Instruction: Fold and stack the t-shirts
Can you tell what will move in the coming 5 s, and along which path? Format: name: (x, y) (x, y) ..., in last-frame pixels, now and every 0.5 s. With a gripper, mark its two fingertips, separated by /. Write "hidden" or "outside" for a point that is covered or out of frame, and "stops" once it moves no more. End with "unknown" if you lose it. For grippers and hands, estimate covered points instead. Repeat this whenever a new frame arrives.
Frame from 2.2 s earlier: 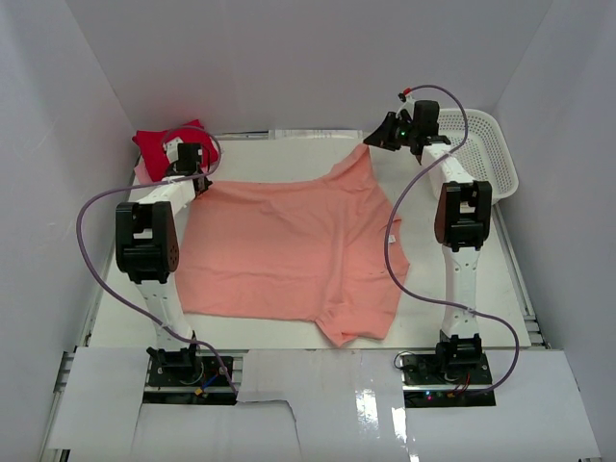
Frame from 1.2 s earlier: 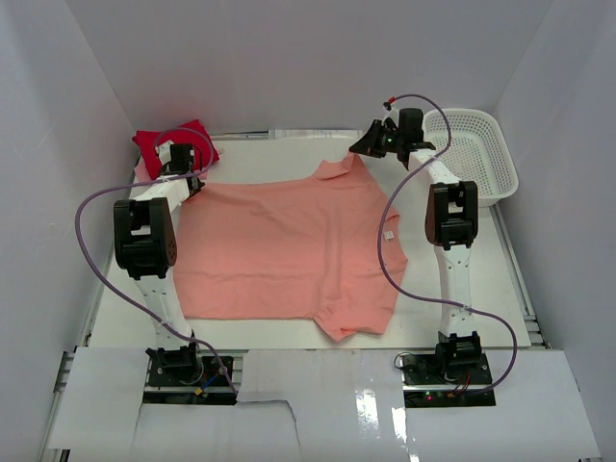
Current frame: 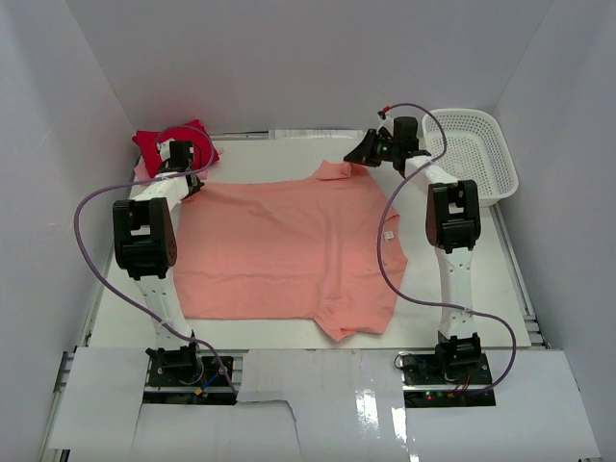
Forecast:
salmon pink t-shirt: (294, 251) (294, 247) (294, 247) (294, 247) (294, 245) (294, 246) (294, 251) (294, 256) (293, 259) (292, 263) (292, 266)
robot's left gripper: (188, 191)/(188, 191) (188, 193)/(188, 193) (187, 195)/(187, 195) (187, 197)/(187, 197) (185, 182)/(185, 182) (185, 187)/(185, 187) (188, 200)/(188, 200) (185, 197)/(185, 197) (185, 206)/(185, 206) (185, 215)/(185, 215) (184, 216)/(184, 216)
robot's right gripper: (346, 158)/(346, 158) (351, 138)/(351, 138) (362, 143)/(362, 143) (367, 143)/(367, 143) (374, 140)/(374, 140) (375, 145)/(375, 145) (378, 156)/(378, 156) (380, 169)/(380, 169) (382, 172)/(382, 172) (384, 193)/(384, 193) (388, 214)/(388, 214)

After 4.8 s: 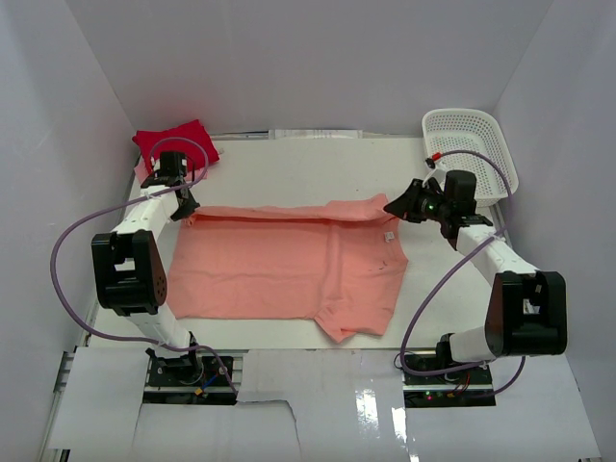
salmon pink t-shirt: (292, 266) (292, 267) (293, 268) (293, 268) (293, 268) (293, 268) (301, 263) (307, 259) stops
robot's left gripper: (185, 215)/(185, 215) (187, 227)/(187, 227) (174, 251)/(201, 238) (167, 215)/(194, 200) (182, 219)/(207, 205) (183, 218)/(208, 205) (184, 218)/(209, 205) (189, 220)/(214, 206) (188, 220)/(207, 199) (208, 247)/(216, 219) (221, 261)/(218, 232)
robot's right gripper: (386, 207)/(386, 207) (390, 227)/(390, 227) (382, 247)/(399, 253) (383, 212)/(401, 217) (380, 200)/(395, 203) (379, 206)/(389, 208) (391, 207)/(391, 207) (398, 195)/(398, 195) stops

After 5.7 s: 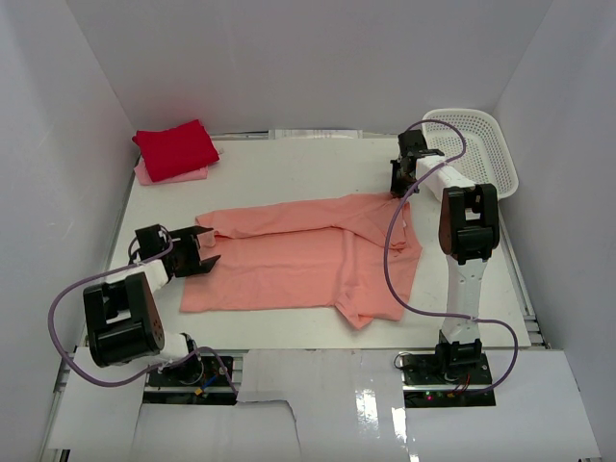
robot's left gripper: (218, 255)/(212, 230) (211, 250)/(204, 232) (209, 243)/(208, 240) (199, 222)/(199, 222) (198, 233)/(198, 233) (197, 235)/(197, 234) (204, 233)/(208, 228) (209, 239)/(213, 234) (206, 250)/(209, 237) (197, 266)/(199, 237) (198, 266)/(195, 239)

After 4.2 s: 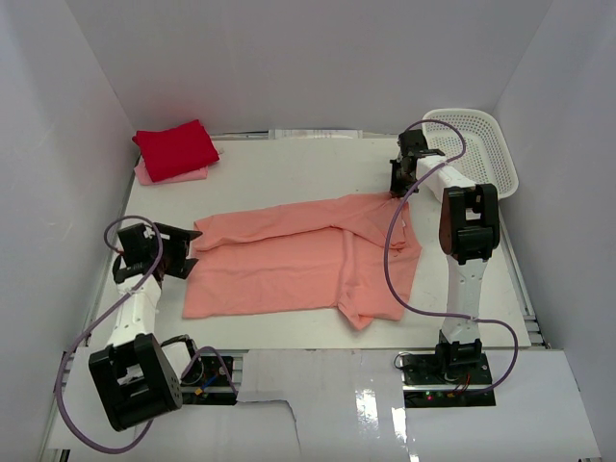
robot's left gripper: (196, 258)/(200, 233) (200, 275)/(198, 248) (201, 261)/(199, 235) (207, 249)/(207, 224) (208, 248)/(208, 222) (214, 249)/(215, 223) (211, 239)/(214, 214) (209, 238)/(213, 214) (211, 250)/(216, 224) (203, 247)/(208, 224) (200, 243)/(202, 231)
robot's right gripper: (394, 197)/(394, 197) (394, 197)/(394, 197) (393, 199)/(395, 200) (360, 165)/(380, 164) (283, 213)/(300, 208) (276, 228)/(291, 222) (284, 235)/(288, 233) stops

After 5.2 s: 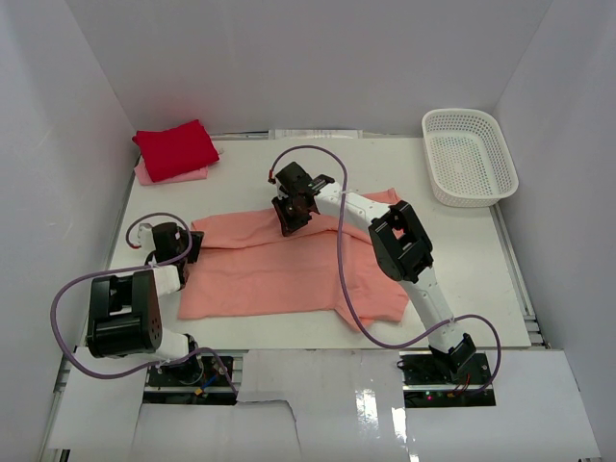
robot's left gripper: (199, 242)/(201, 232) (197, 232)/(198, 229) (200, 221)/(200, 220) (198, 224)/(198, 224) (187, 229)/(188, 229) (166, 255)/(182, 238) (193, 195)/(209, 184) (252, 182)/(265, 177) (321, 175)/(333, 173) (334, 200)/(343, 198) (332, 224)/(341, 220)
robot's right gripper: (284, 234)/(288, 233) (284, 235)/(288, 233) (284, 234)/(288, 233) (285, 234)/(288, 233) (285, 236)/(289, 234) (285, 237)/(290, 235) (287, 238)/(300, 232) (326, 202)/(353, 196) (349, 224)/(372, 221) (350, 228)/(372, 225) (357, 226)/(362, 226)

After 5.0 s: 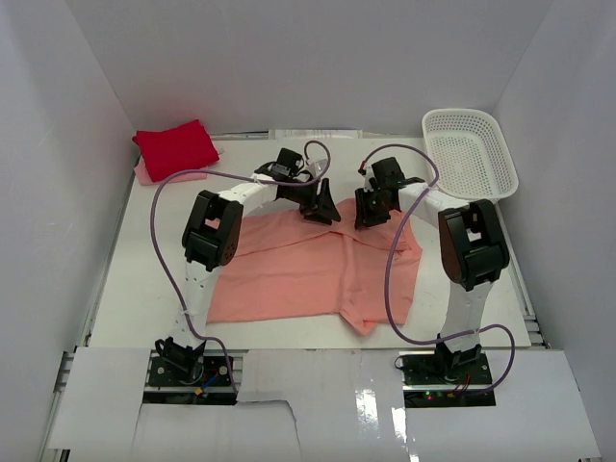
salmon pink t-shirt: (307, 264) (307, 264) (307, 264) (307, 264) (307, 264) (308, 264) (310, 263) (312, 261) (311, 252) (308, 241) (305, 229)
robot's left gripper: (333, 223)/(341, 220) (332, 226)/(340, 223) (331, 226)/(340, 223) (328, 228)/(337, 225) (283, 193)/(293, 188) (219, 226)/(228, 215) (217, 233)/(227, 222) (216, 235)/(223, 223) (210, 223)/(217, 211) (209, 189)/(216, 179) (198, 145)/(207, 134)
robot's right gripper: (356, 226)/(363, 226) (358, 225)/(360, 225) (348, 249)/(357, 248) (345, 249)/(362, 249) (376, 204)/(396, 204) (396, 196)/(414, 199) (401, 204)/(401, 204) (406, 204)/(407, 204) (404, 195)/(405, 195) (395, 170)/(395, 170) (390, 133)/(415, 139)

